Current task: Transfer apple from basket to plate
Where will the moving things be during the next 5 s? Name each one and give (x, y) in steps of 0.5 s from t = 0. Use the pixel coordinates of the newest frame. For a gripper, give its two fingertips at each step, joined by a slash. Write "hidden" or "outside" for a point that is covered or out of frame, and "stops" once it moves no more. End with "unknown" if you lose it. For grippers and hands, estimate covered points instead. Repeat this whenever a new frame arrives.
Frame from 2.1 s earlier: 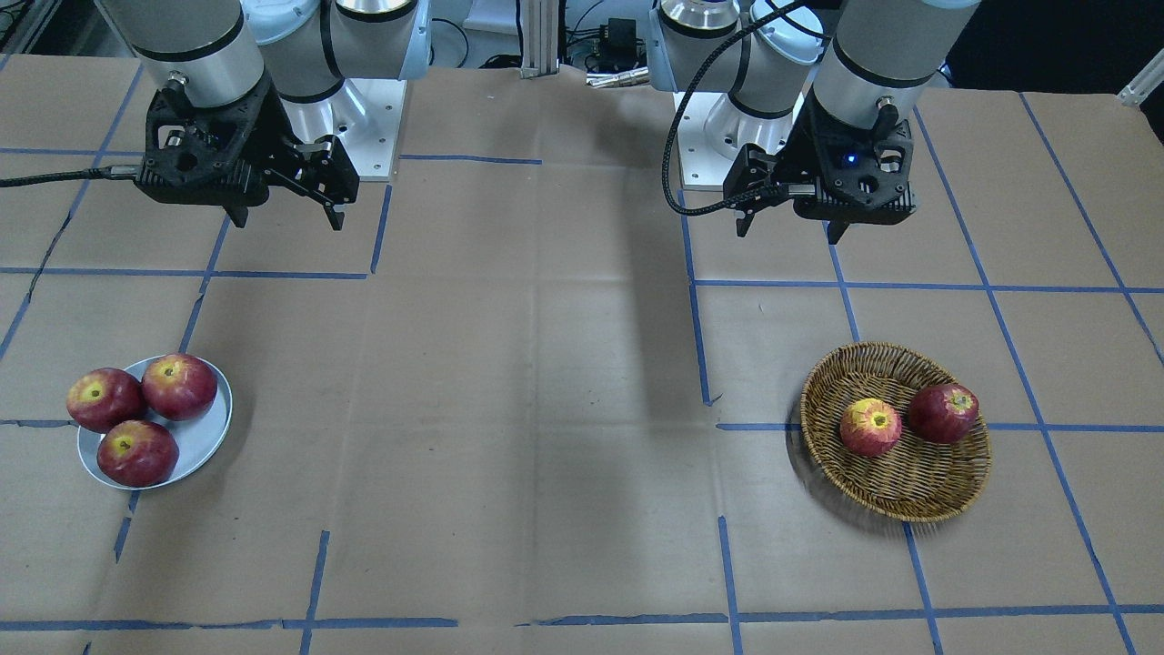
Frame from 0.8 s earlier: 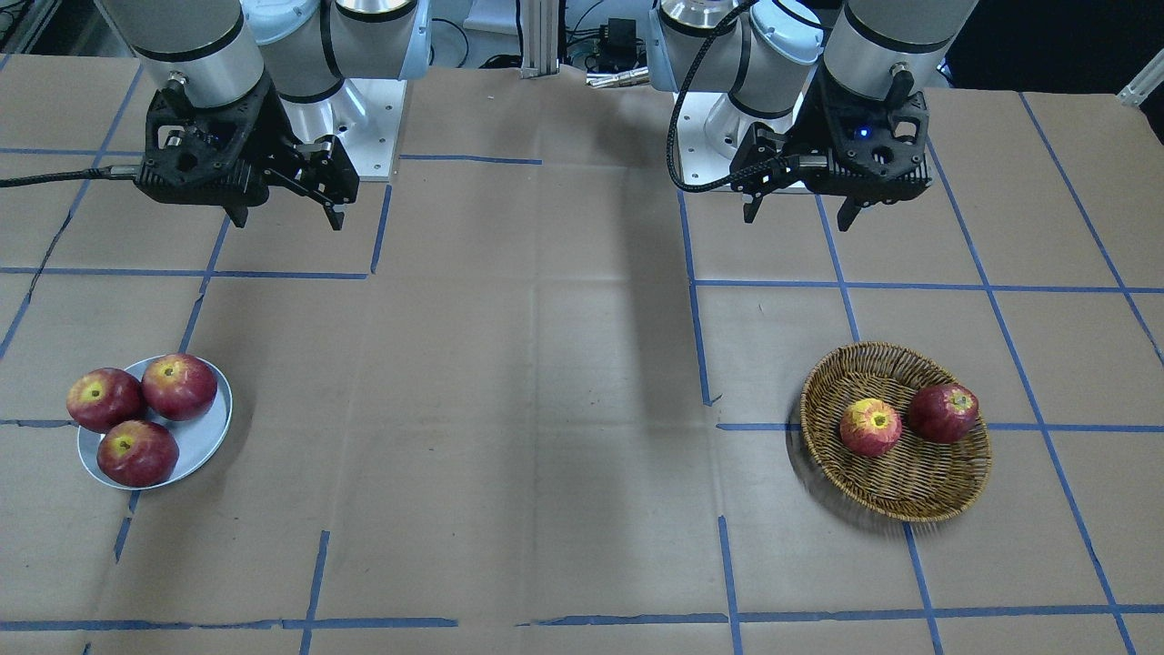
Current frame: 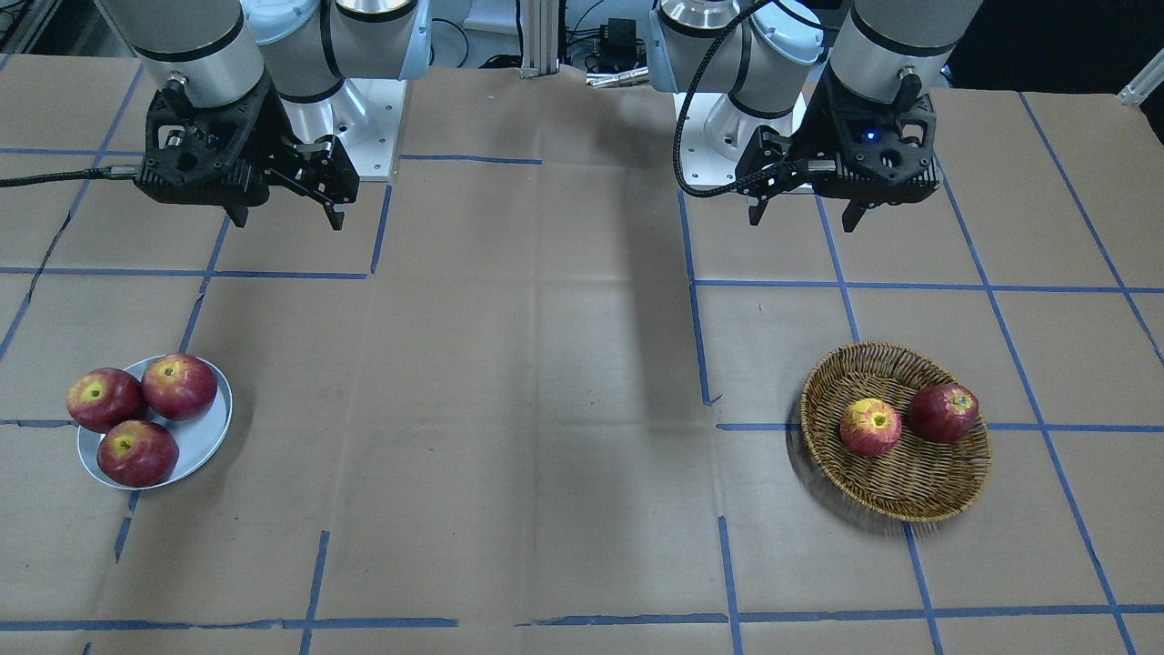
robot's left gripper: (841, 227)/(756, 220) (875, 244)/(791, 242) (945, 320)/(864, 313) (936, 384)/(865, 373) (918, 421)/(851, 404) (902, 433)/(839, 416) (891, 442)/(833, 426) (876, 439)/(837, 429) (784, 404)/(743, 398) (637, 386)/(597, 383) (584, 393)/(546, 391)

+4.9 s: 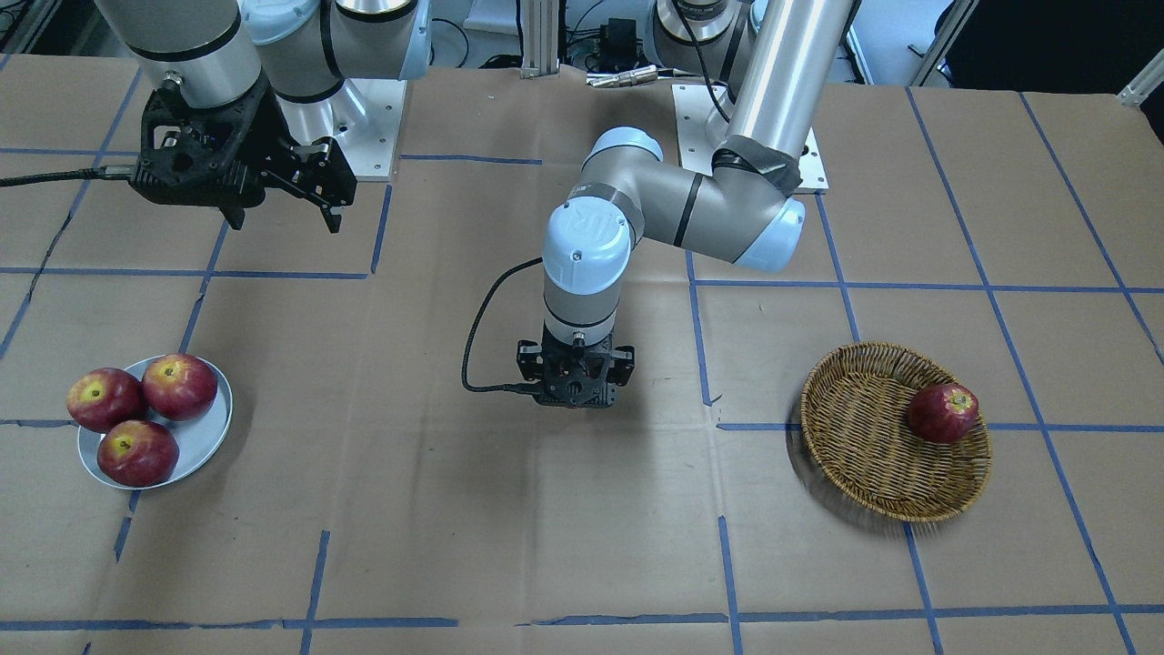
robot's left gripper: (591, 390)/(553, 388) (563, 407)/(525, 404) (546, 415)/(509, 412) (547, 418)/(507, 414) (560, 412)/(494, 405) (621, 356)/(546, 348) (741, 250)/(658, 244) (777, 189)/(692, 185) (756, 185)/(673, 175) (748, 193)/(668, 184) (761, 195)/(683, 188)
robot's right gripper: (332, 226)/(244, 222) (333, 226)/(245, 222) (332, 226)/(244, 223) (332, 227)/(244, 224) (331, 228)/(242, 225) (329, 241)/(239, 237) (344, 267)/(253, 263) (437, 320)/(351, 312) (535, 380)/(457, 370) (564, 406)/(493, 398) (558, 409)/(492, 402)

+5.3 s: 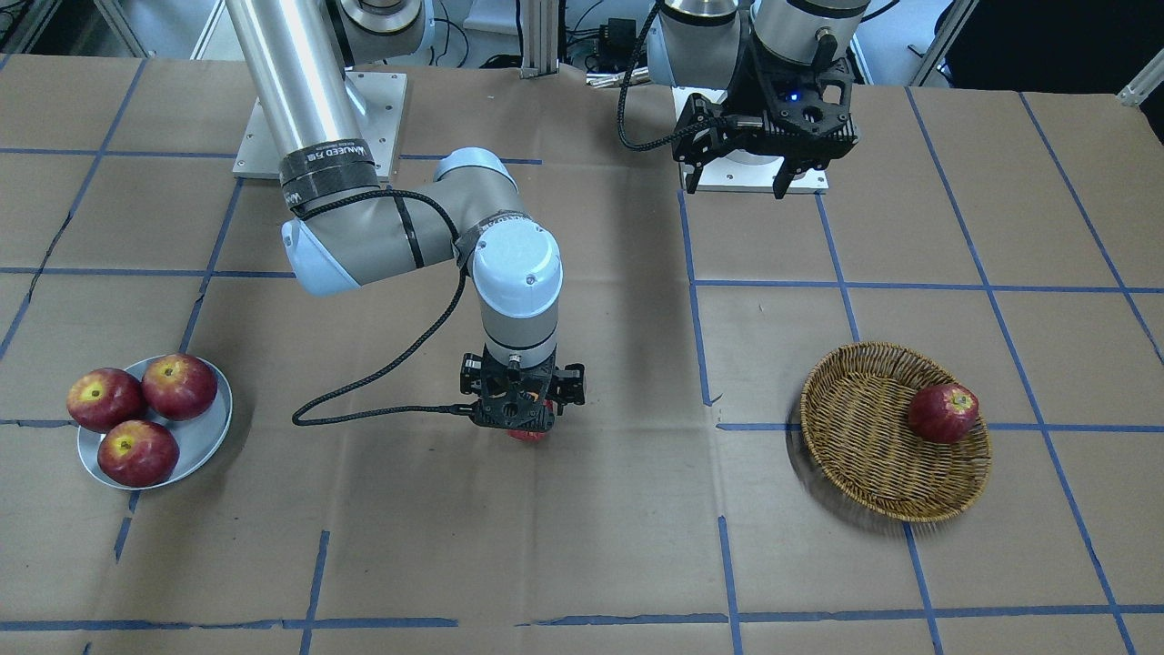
red-yellow apple: (527, 411) (499, 401) (471, 390) (412, 378) (236, 360) (107, 350) (115, 368) (117, 380) (115, 389) stops
robot's left gripper: (772, 194)/(693, 189) (798, 191)/(716, 185) (818, 189)/(734, 184) stops
robot's right gripper: (555, 406)/(491, 399) (550, 409)/(499, 404) (541, 412)/(501, 408) (441, 370)/(395, 366) (246, 345)/(195, 344) (123, 344)/(74, 345) (143, 364)/(98, 366) (142, 374)/(97, 375) (142, 379)/(87, 381) (130, 380)/(49, 383) (117, 342)/(27, 345)

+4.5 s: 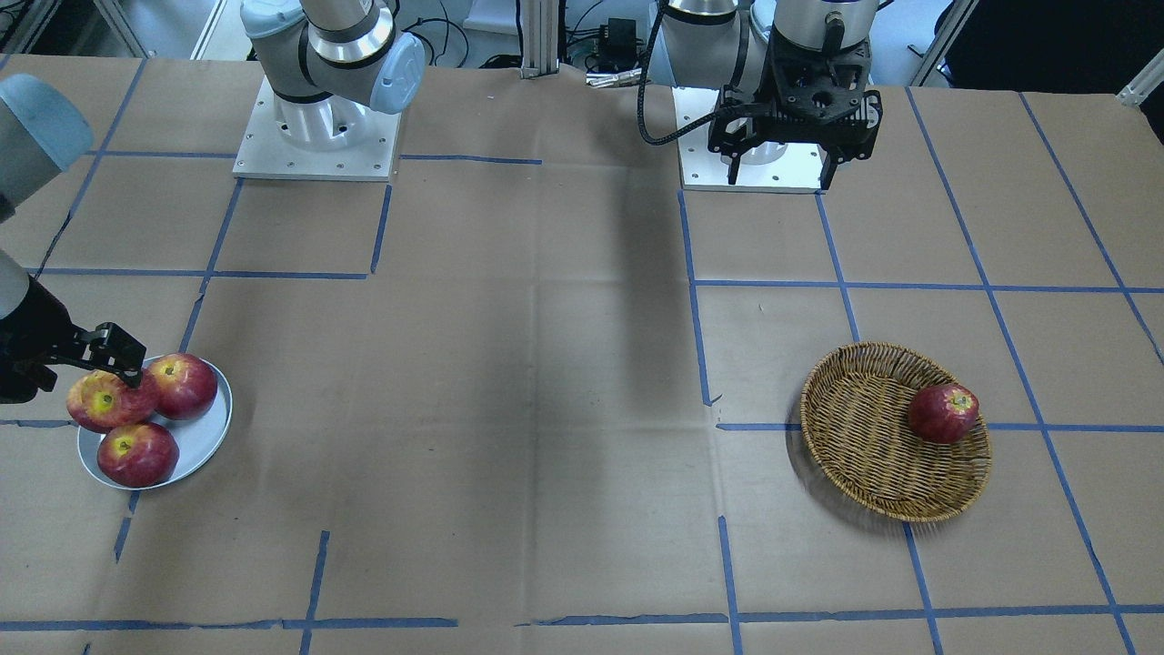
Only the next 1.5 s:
robot's right gripper: (133, 380)/(53, 383) (112, 347)/(22, 350) (245, 270)/(154, 264) (329, 231)/(239, 226)

